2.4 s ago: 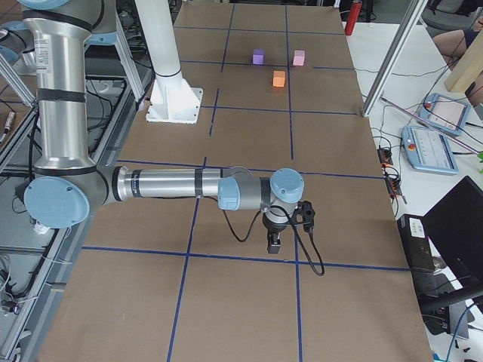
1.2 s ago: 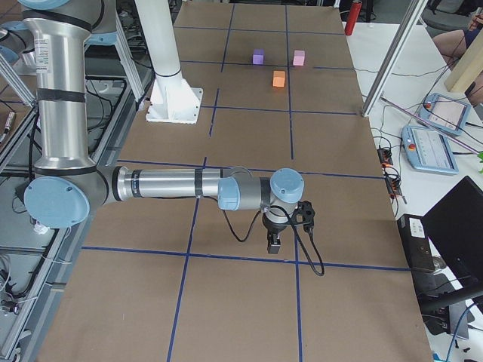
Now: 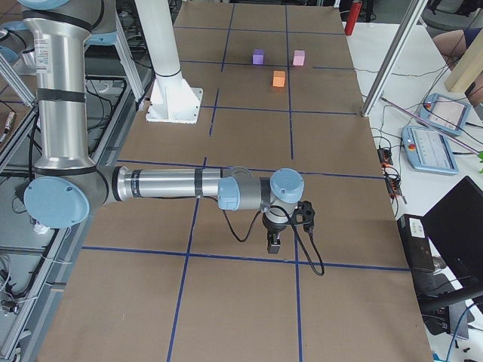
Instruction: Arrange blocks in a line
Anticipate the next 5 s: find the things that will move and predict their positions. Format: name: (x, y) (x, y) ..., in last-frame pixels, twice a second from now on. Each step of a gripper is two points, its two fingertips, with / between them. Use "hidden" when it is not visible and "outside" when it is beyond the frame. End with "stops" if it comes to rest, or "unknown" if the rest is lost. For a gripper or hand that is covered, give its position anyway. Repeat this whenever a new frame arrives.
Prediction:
orange block: (279, 78) (279, 78) (279, 78) (279, 78) (279, 78) (279, 78) (279, 78) (279, 78) (279, 77) (282, 69) (286, 52)
robot's left gripper: outside/(276, 2) (284, 21)/(282, 27) (280, 56)/(276, 63) (276, 66)/(273, 74) (275, 69)/(273, 78) (275, 71)/(273, 81) (275, 73)/(274, 83) (276, 76)/(274, 84) (276, 78)/(275, 84) (279, 67)/(279, 72) (283, 48)/(283, 53)

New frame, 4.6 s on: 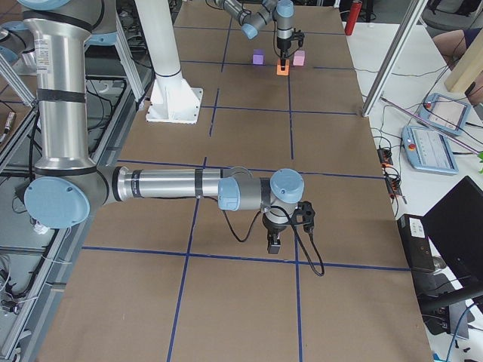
orange block: (283, 67) (287, 49) (285, 46) (283, 51) (281, 55) stops
robot's left gripper: (280, 64)/(280, 69) (283, 46)/(283, 51) (279, 46)/(278, 51) (278, 51)/(278, 56) (277, 56)/(276, 60) (276, 57)/(276, 61) (276, 57)/(276, 61) (276, 57)/(276, 61) (276, 56)/(276, 61) (276, 53)/(276, 60) (277, 44)/(277, 51)

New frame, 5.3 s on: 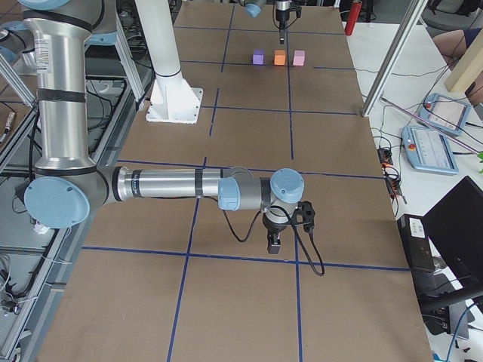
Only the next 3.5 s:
robot's left gripper: (278, 39)/(278, 45) (284, 22)/(283, 29) outside/(286, 5) outside outside outside outside outside

